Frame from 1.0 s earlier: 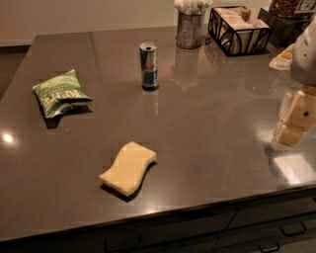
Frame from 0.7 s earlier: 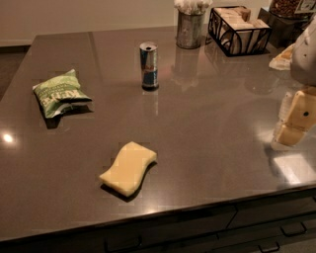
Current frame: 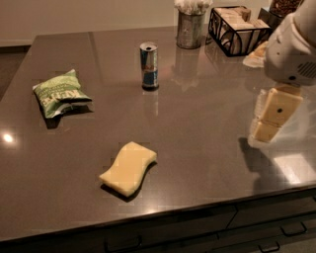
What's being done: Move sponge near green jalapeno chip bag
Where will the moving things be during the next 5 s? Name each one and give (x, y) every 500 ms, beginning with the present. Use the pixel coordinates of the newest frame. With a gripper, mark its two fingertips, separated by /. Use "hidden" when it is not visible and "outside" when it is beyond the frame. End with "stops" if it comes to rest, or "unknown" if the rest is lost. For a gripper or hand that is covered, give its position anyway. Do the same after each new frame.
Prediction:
yellow sponge: (128, 168) (128, 168) (128, 168) (128, 168) (128, 168) (128, 168) (126, 163) (122, 154) (117, 133) (108, 114) (99, 106)
robot gripper: (256, 145)/(245, 63) (221, 154)/(204, 76) (193, 168)/(172, 92) (177, 180)/(157, 107) (164, 190)/(144, 119) (155, 188)/(138, 123) (147, 177)/(136, 129) (140, 160)/(136, 136) (134, 137)/(131, 122) (125, 119)/(123, 106) (114, 113)/(113, 99)

